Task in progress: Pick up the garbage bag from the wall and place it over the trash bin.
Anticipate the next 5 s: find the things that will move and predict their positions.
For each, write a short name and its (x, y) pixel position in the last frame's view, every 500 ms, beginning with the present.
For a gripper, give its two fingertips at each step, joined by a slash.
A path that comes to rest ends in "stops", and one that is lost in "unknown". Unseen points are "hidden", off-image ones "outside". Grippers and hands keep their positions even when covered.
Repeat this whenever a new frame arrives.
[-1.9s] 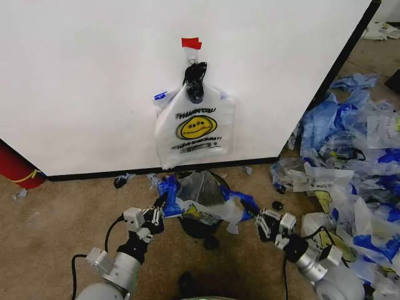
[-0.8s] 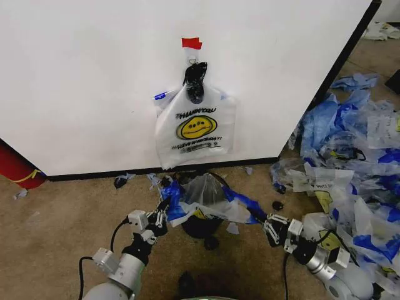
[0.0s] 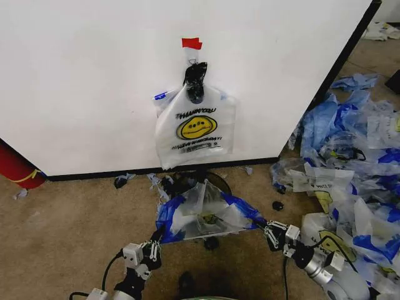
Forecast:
robot's left gripper: (164, 226)/(164, 226) (157, 227)/(157, 227) (157, 229)/(157, 229) (158, 226)/(158, 226) (155, 220)/(156, 220) (157, 219)/(157, 219) (159, 214)/(159, 214) (161, 215)/(161, 215) (167, 215)/(167, 215) (160, 209)/(160, 209) (160, 211)/(161, 211)
robot's right gripper: (252, 215)/(251, 215) (250, 215)/(250, 215) (250, 217)/(250, 217) (249, 214)/(249, 214) (249, 207)/(249, 207) (249, 201)/(249, 201) (249, 201)/(249, 202) (246, 199)/(246, 200) (244, 200)/(244, 200) (241, 198)/(240, 198) (239, 199)/(239, 199)

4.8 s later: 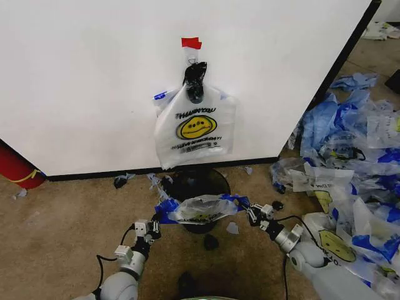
clear plastic garbage bag with blue handles: (201, 209) (202, 209) (203, 210) (203, 210) (203, 210) (203, 210) (203, 210) (203, 210) (203, 210) (209, 211) (214, 216)
black mesh trash bin: (199, 199) (200, 199) (200, 199) (200, 199) (200, 199) (200, 199) (200, 199) (200, 199) (200, 199) (204, 199) (208, 201)
robot's left gripper: (160, 210)/(160, 210) (160, 209)/(162, 209) (152, 211)/(165, 212) (138, 216)/(160, 218) (134, 202)/(158, 204) (152, 149)/(174, 154) (193, 150)/(212, 162) (190, 158)/(205, 172) (192, 166)/(200, 175) (194, 173)/(195, 174) (193, 177)/(194, 177)
robot's right gripper: (239, 198)/(239, 198) (241, 197)/(241, 197) (247, 189)/(240, 194) (260, 186)/(246, 202) (268, 174)/(257, 195) (319, 136)/(297, 149) (358, 146)/(328, 156) (358, 155)/(329, 166) (354, 159)/(326, 169) (349, 162)/(321, 172) (348, 162)/(321, 172)

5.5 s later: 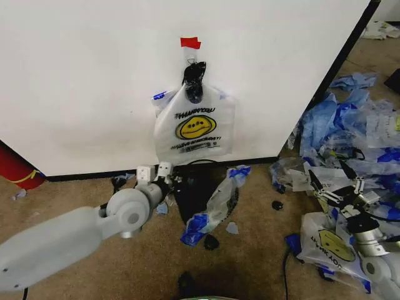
clear plastic garbage bag with blue handles: (217, 204) (199, 209) (193, 203) (195, 206) (198, 214) stops
black mesh trash bin: (205, 194) (185, 205) (177, 202) (177, 204) (182, 207) stops
robot's left gripper: (182, 175)/(183, 175) (158, 190)/(158, 190) (148, 198)/(148, 198) (151, 203)/(152, 202) (148, 210)/(158, 203) (128, 166)/(151, 160) (136, 160)/(159, 161) (122, 162)/(145, 159) (120, 164)/(144, 161) (121, 167)/(145, 164) (124, 168)/(148, 165)
robot's right gripper: (341, 161)/(314, 171) (325, 161)/(301, 169) (309, 158)/(290, 162) (306, 160)/(286, 165) (306, 162)/(287, 168) (266, 172)/(252, 169) (254, 193)/(238, 190) (240, 194)/(223, 192) (228, 199)/(210, 198) (221, 198)/(202, 198) (216, 203)/(203, 203)

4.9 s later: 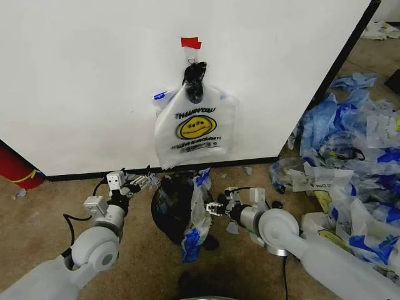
clear plastic garbage bag with blue handles: (198, 215) (202, 216) (217, 197) (232, 178) (227, 170) (223, 172) (224, 172) (227, 172) (228, 172) (231, 167) (234, 166)
black mesh trash bin: (182, 208) (186, 209) (201, 201) (216, 193) (216, 184) (210, 189) (211, 188) (215, 186) (216, 186) (222, 181) (225, 178)
robot's left gripper: (124, 169)/(148, 165) (126, 169)/(150, 166) (128, 168)/(152, 165) (144, 155)/(167, 152) (178, 153)/(199, 148) (189, 151)/(208, 145) (197, 152)/(216, 148) (210, 151)/(220, 148) (214, 149)/(214, 149) (209, 148)/(209, 148) (204, 145)/(204, 145)
robot's right gripper: (218, 201)/(203, 202) (212, 206)/(207, 206) (217, 203)/(217, 203) (236, 173)/(236, 173) (236, 157)/(236, 157) (229, 161)/(229, 161) (231, 161)/(231, 161) (235, 160)/(235, 160) (236, 160)/(236, 160) (242, 156)/(242, 156) (246, 153)/(246, 153)

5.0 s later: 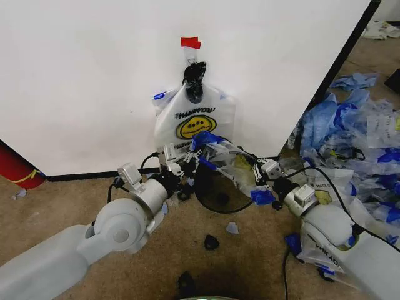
clear plastic garbage bag with blue handles: (234, 166) (233, 166) (233, 166) (233, 164) (232, 165) (232, 166) (235, 163) (231, 158) (223, 158) (221, 158) (225, 157)
black mesh trash bin: (225, 178) (226, 176) (227, 173) (228, 169) (227, 171) (227, 173) (232, 167) (228, 163) (220, 162) (219, 163) (224, 163)
robot's left gripper: (204, 145)/(204, 145) (190, 144)/(190, 144) (186, 146)/(186, 146) (186, 148)/(186, 148) (183, 147)/(186, 145) (172, 149)/(186, 141) (173, 151)/(191, 141) (196, 162)/(214, 150) (207, 161)/(224, 149) (218, 165)/(236, 155) (218, 165)/(237, 154)
robot's right gripper: (246, 153)/(246, 153) (249, 148)/(249, 148) (247, 146)/(247, 146) (250, 140)/(250, 140) (250, 142)/(250, 142) (249, 148)/(248, 148) (260, 148)/(260, 148) (258, 145)/(258, 145) (249, 144)/(249, 144) (248, 145)/(248, 145) (255, 144)/(255, 144)

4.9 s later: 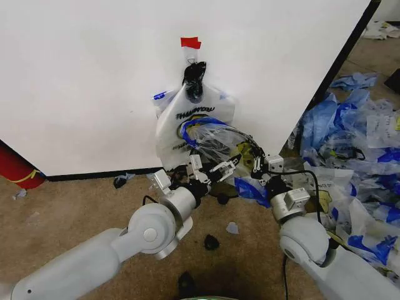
clear plastic garbage bag with blue handles: (225, 157) (226, 157) (229, 157) (229, 155) (238, 150) (241, 148) (241, 149) (246, 143) stops
black mesh trash bin: (224, 163) (225, 163) (227, 162) (229, 160) (236, 154) (240, 151) (244, 147) (248, 137) stops
robot's left gripper: (219, 165)/(238, 155) (216, 164)/(235, 153) (223, 161)/(232, 156) (228, 159)/(228, 159) (222, 161)/(223, 161) (213, 158)/(213, 158) (203, 154)/(203, 154) (203, 157)/(203, 157) (206, 155)/(206, 155) (202, 157)/(207, 155) (192, 163)/(207, 155)
robot's right gripper: (255, 144)/(255, 144) (256, 143)/(256, 143) (258, 142)/(258, 142) (259, 141)/(259, 141) (267, 141)/(267, 141) (270, 140)/(270, 140) (278, 133)/(278, 133) (279, 128)/(279, 127) stops

